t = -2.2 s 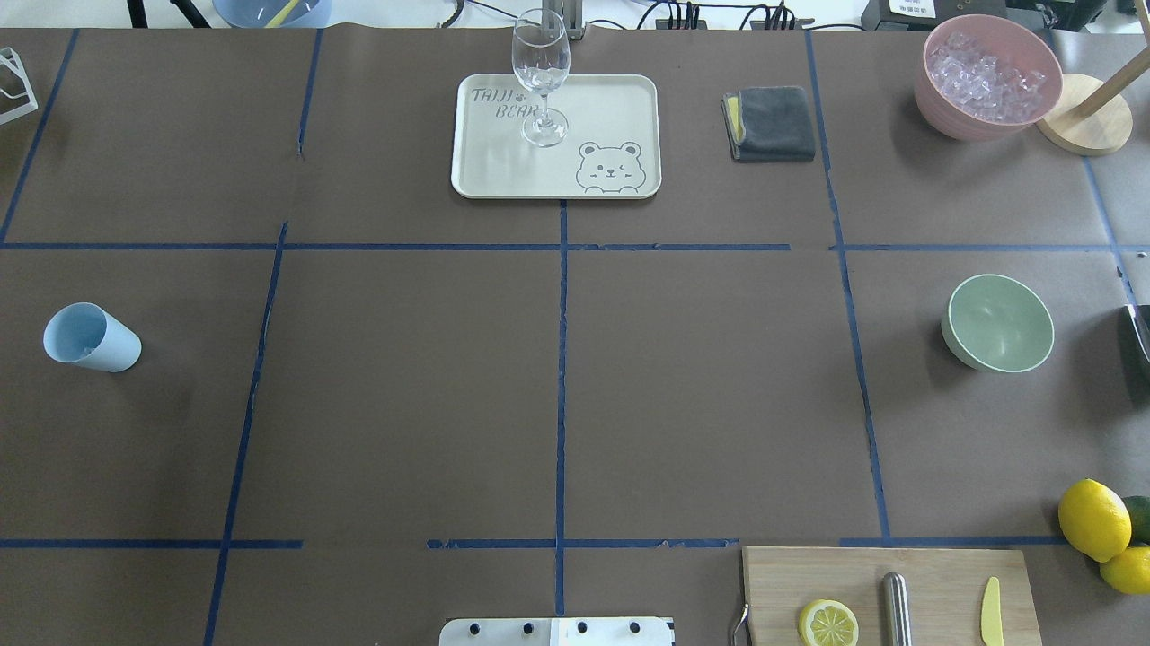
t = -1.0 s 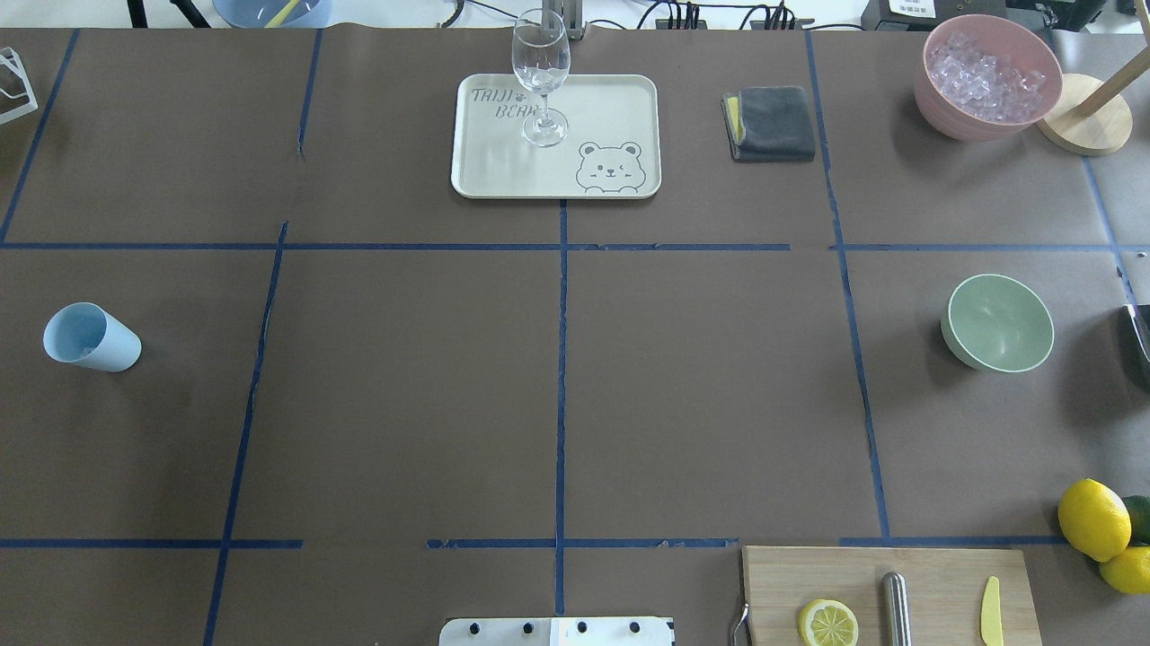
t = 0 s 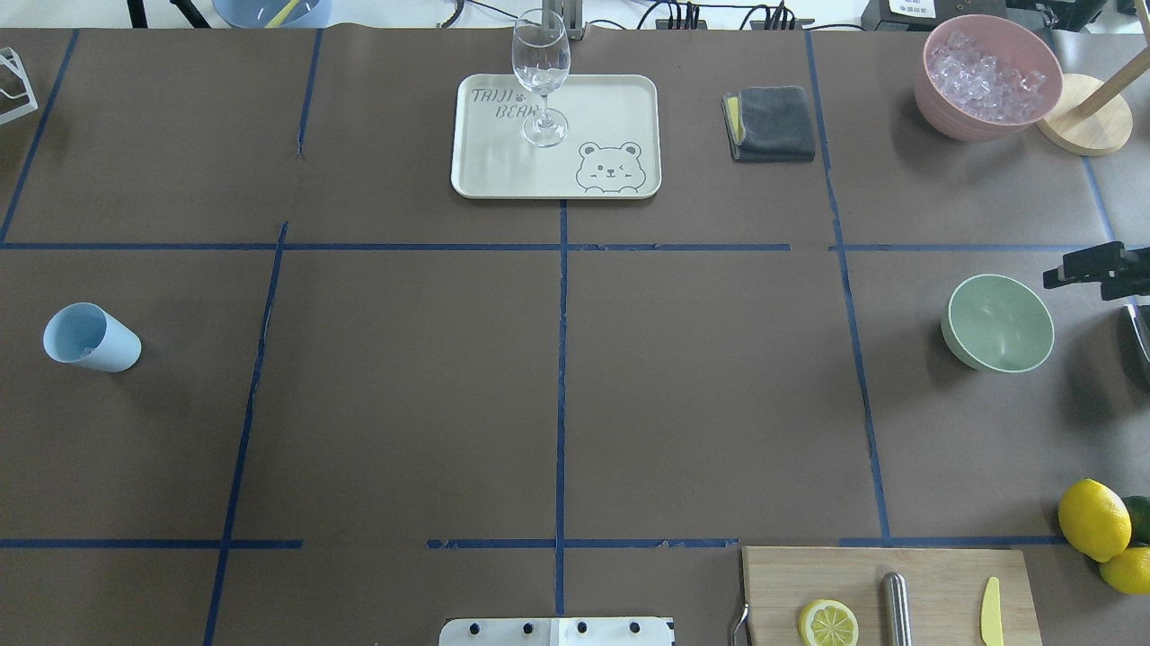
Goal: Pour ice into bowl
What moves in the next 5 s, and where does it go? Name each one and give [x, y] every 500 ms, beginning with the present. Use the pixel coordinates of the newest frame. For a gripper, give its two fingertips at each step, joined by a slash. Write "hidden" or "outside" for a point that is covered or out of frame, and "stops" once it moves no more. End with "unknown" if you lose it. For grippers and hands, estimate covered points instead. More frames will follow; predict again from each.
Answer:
green bowl: [997, 323] [997, 323] [997, 323] [996, 310] [972, 271] [869, 232] [732, 205] [636, 209] [601, 217] [572, 240] [518, 271]
robot's left gripper: outside outside/[5, 201] outside/[11, 201] outside/[31, 208] [8, 223]/[76, 233] outside/[52, 290] outside/[49, 326] [15, 366]/[89, 370] [25, 364]/[100, 366] [44, 352]/[118, 353] [61, 349]/[133, 350]
robot's right gripper: [1049, 280]/[1104, 290] [1005, 313]/[1055, 326] [1002, 322]/[1035, 331] [1016, 324]/[1018, 325] [1005, 293]/[1007, 294] [905, 241]/[908, 242] [758, 231]/[761, 233] [669, 241]/[672, 243] [642, 247]/[645, 249] [610, 277]/[613, 279] [529, 307]/[533, 308]

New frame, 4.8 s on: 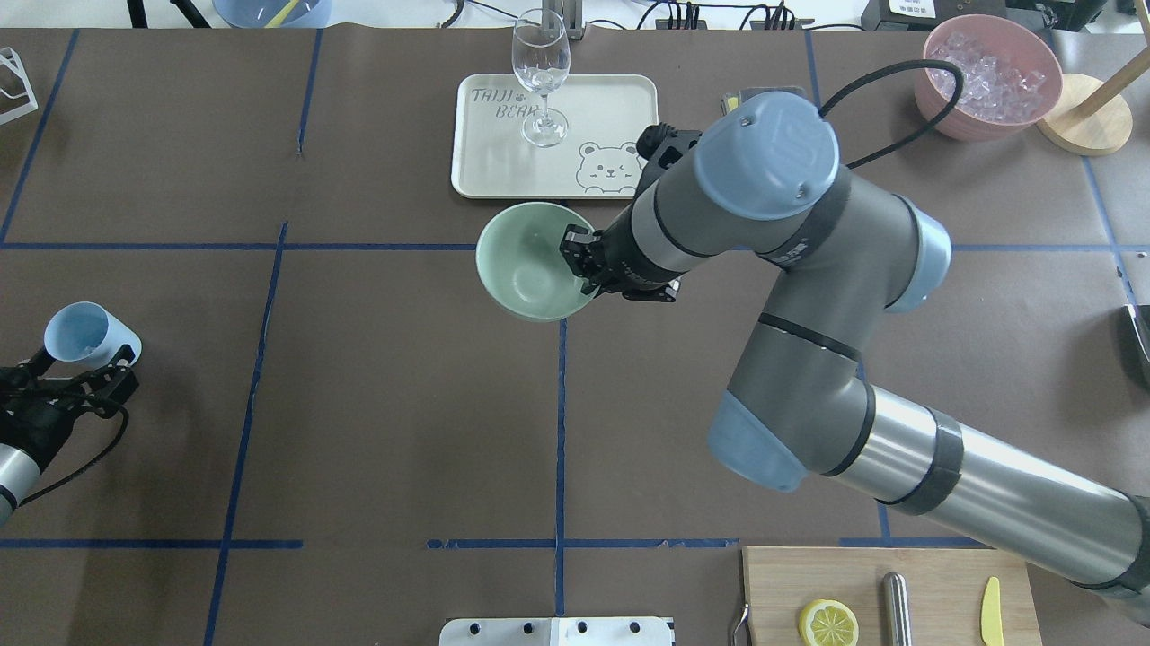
green bowl: [539, 262] [481, 286] [434, 308] [421, 328] [398, 335] [382, 336] stops
light blue cup: [93, 337] [93, 337] [93, 337] [93, 334] [89, 308] [88, 277] [103, 264] [131, 257] [148, 247] [181, 278] [234, 293]
clear ice cubes: hidden hidden hidden hidden hidden hidden hidden hidden [158, 253] [183, 287] [232, 302]
robot's left gripper: [58, 348]/[131, 350] [74, 350]/[145, 352] [71, 347]/[142, 348] [69, 337]/[134, 336] [73, 312]/[126, 313] [75, 271]/[131, 275] [89, 263]/[145, 267] [121, 249]/[178, 259] [131, 240]/[193, 254] [157, 269]/[218, 291] [195, 271]/[246, 301]
robot's right gripper: [551, 298]/[555, 300] [506, 317]/[509, 318] [487, 328]/[490, 329] [478, 349]/[482, 350] [456, 353]/[459, 354] [428, 350]/[432, 351] [422, 346]/[443, 352] [417, 295]/[486, 318] [569, 250]/[640, 273] [661, 252]/[730, 269] [668, 258]/[737, 274]

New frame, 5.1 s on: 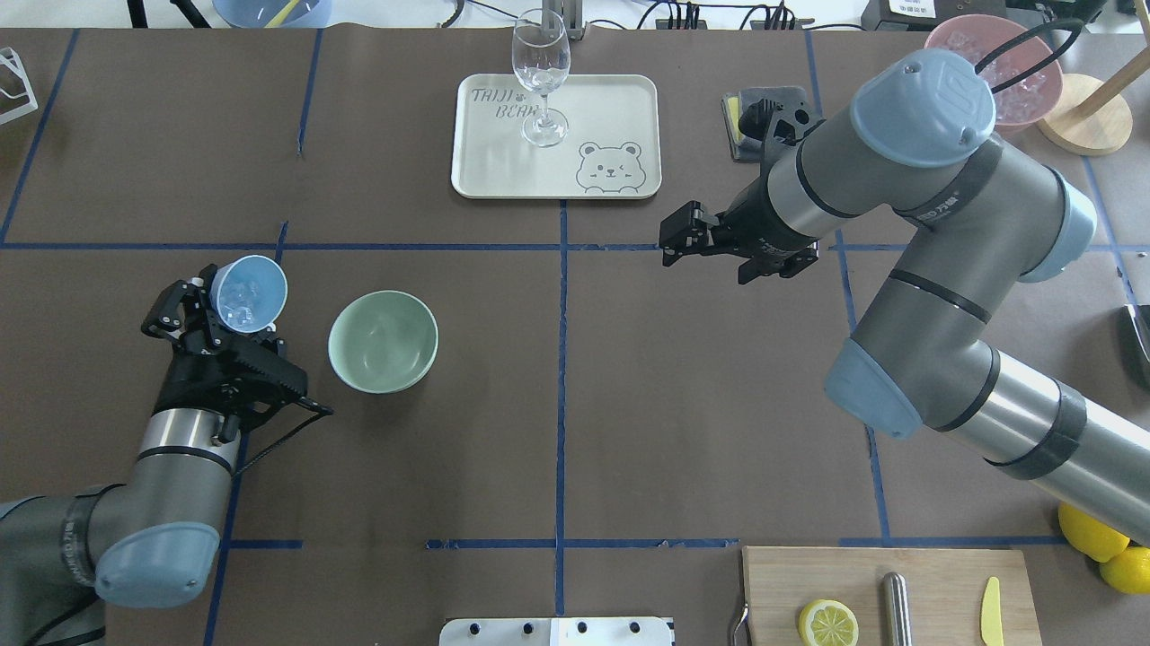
light blue cup: [246, 296] [264, 295] [282, 293] [285, 291] [281, 289] [281, 288] [283, 287] [286, 284] [286, 266] [154, 243] [93, 236]
clear ice cubes: [243, 305] hidden hidden hidden [374, 341] [390, 350] stops
robot's left gripper: [216, 271]/[263, 302] [277, 276]/[307, 310] [283, 265]/[294, 299] [279, 265]/[278, 295] [283, 260]/[275, 289] [283, 260]/[274, 289] [284, 255]/[280, 289] [273, 236]/[285, 284] [201, 205]/[237, 257] [97, 205]/[145, 251] [70, 240]/[124, 267]
robot's right gripper: [667, 259]/[736, 276] [664, 262]/[733, 278] [661, 260]/[730, 276] [660, 259]/[729, 276] [659, 260]/[728, 278] [657, 260]/[726, 277] [651, 263]/[720, 281] [644, 264]/[713, 284] [604, 277]/[674, 298] [557, 305]/[629, 327] [523, 320]/[595, 341]

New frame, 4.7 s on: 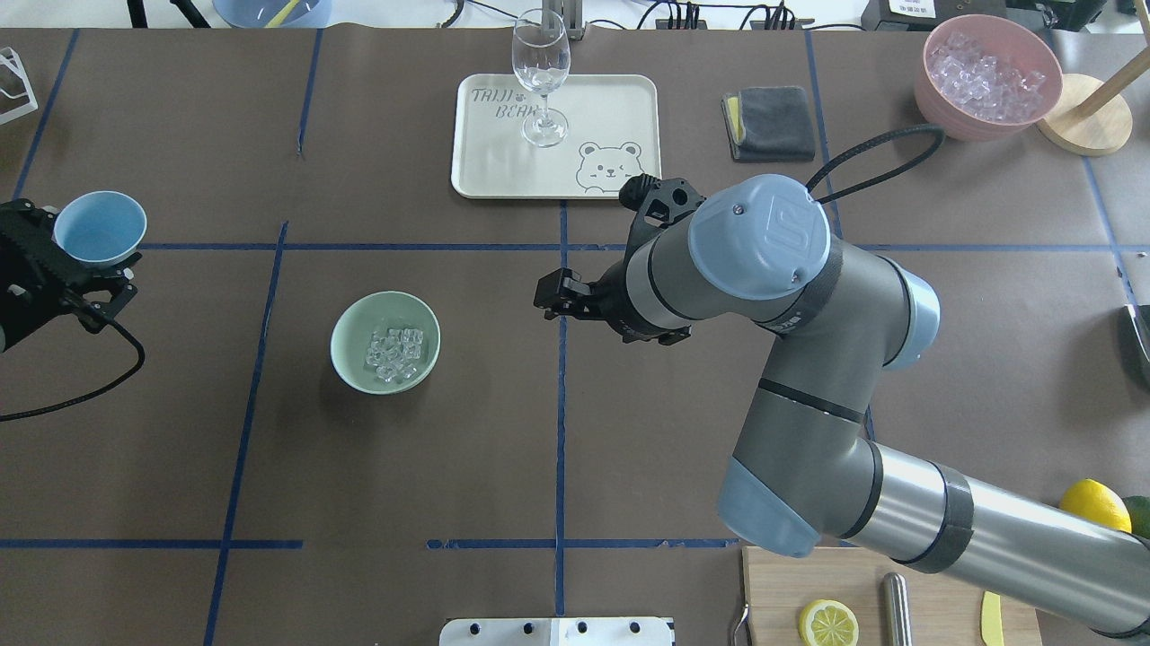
green bowl: [385, 343] [385, 343] [385, 343] [385, 343] [385, 343] [385, 343] [385, 343] [385, 343] [382, 328] [377, 307] [373, 286]
light blue cup: [99, 233] [86, 237] [42, 240] [44, 254] [75, 306] [76, 316] [81, 320] [89, 320] [94, 321] stops
clear ice cubes: [395, 352] [395, 352] [395, 352] [395, 352] [395, 352] [395, 352] [395, 352] [395, 352] [391, 339] [384, 321] [377, 304]
robot's left gripper: [82, 218]/[132, 259] [63, 245]/[116, 267] [27, 242]/[82, 250] [47, 281]/[96, 280] [67, 309]/[115, 308] [65, 316]/[116, 317] [71, 320]/[121, 322] [78, 320]/[128, 323] [83, 319]/[133, 322] stops
robot's right gripper: [547, 314]/[618, 335] [515, 322]/[587, 343] [504, 326]/[577, 348] [497, 333]/[569, 355] [477, 332]/[549, 355] [412, 319]/[482, 342] [399, 319]/[466, 342] [401, 327]/[466, 349] [420, 348]/[448, 357] [423, 346]/[426, 347] [423, 307]/[427, 309]

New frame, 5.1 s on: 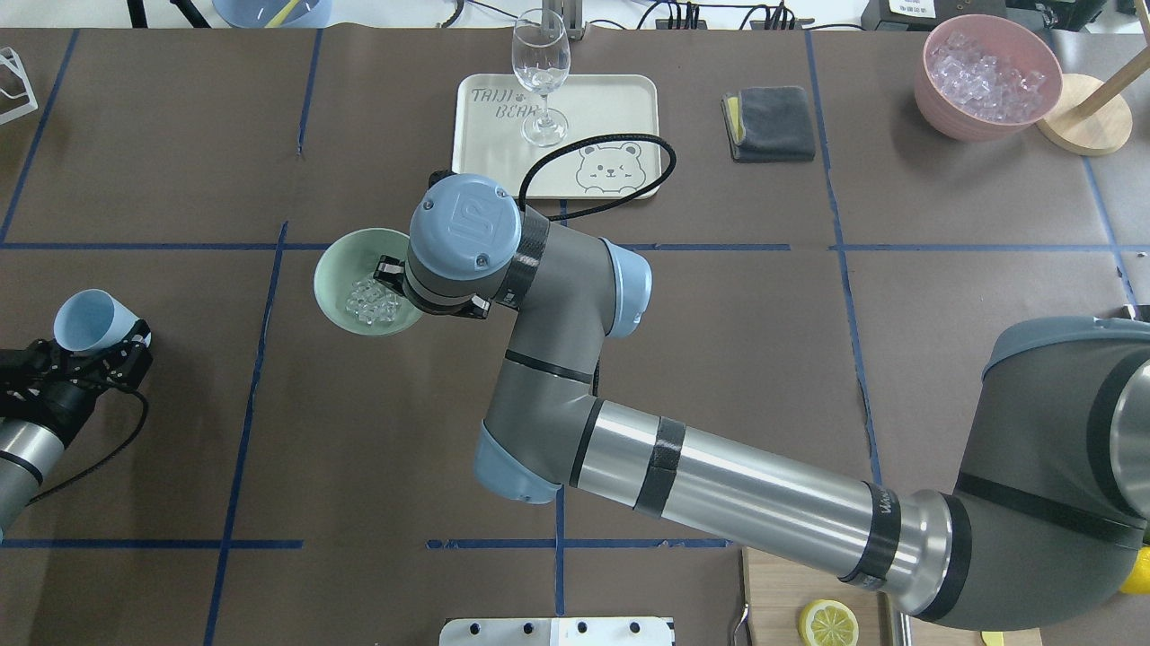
green bowl: [372, 282] [375, 269] [379, 257] [385, 260] [454, 288] [622, 316] [730, 316] [827, 328] [914, 332] [977, 332] [992, 336]
clear ice cubes: [376, 300] [377, 288] [379, 277] [384, 279] [452, 307] [615, 332] [721, 331] [810, 342] [892, 345] [955, 345] [972, 346]
robot's left gripper: [90, 323]/[141, 326] [78, 326]/[146, 331] [76, 322]/[145, 328] [72, 318]/[142, 325] [53, 312]/[126, 323] [40, 298]/[115, 311] [12, 255]/[89, 278] outside/[46, 217] outside/[7, 167] outside outside
robot's right gripper: [424, 301]/[427, 302] [427, 283]/[430, 284] [432, 280]/[435, 281] [436, 281]/[439, 282] [500, 309]/[503, 310] [668, 332]/[672, 333] [789, 323]/[792, 323] [867, 335]/[871, 335] [935, 341]/[938, 342] [1013, 334]/[1016, 334] [1031, 328]/[1059, 331]

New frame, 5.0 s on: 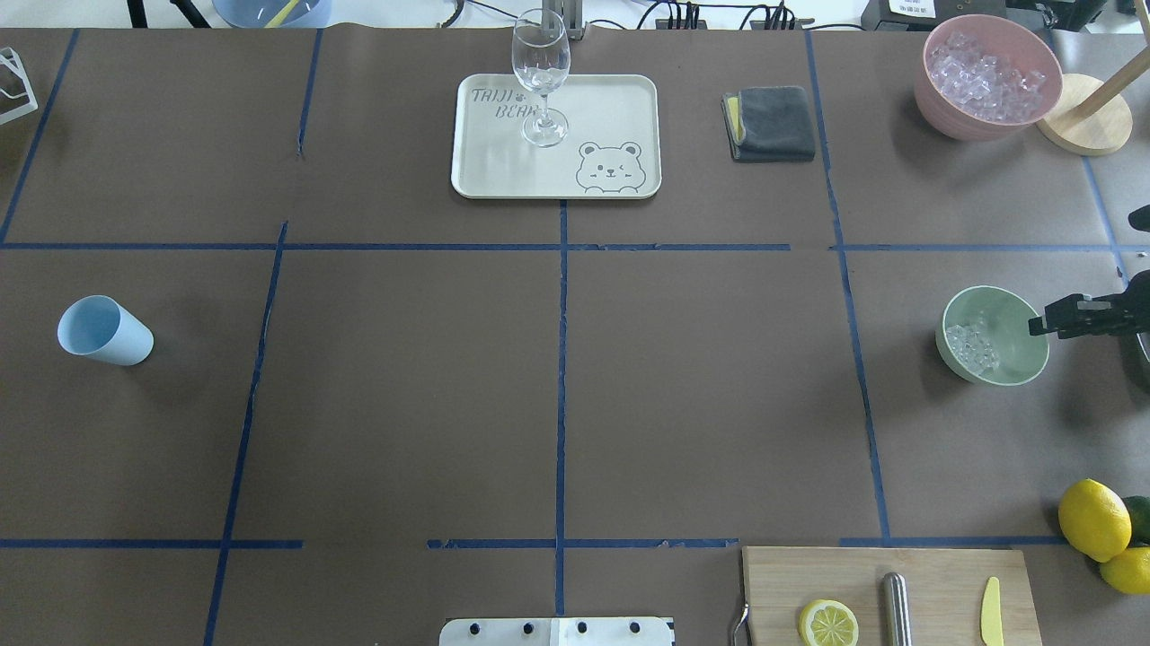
robot's right gripper: [1029, 328]/[1056, 331] [1055, 319]/[1113, 321] [1148, 284]/outside outside outside outside outside outside outside outside outside

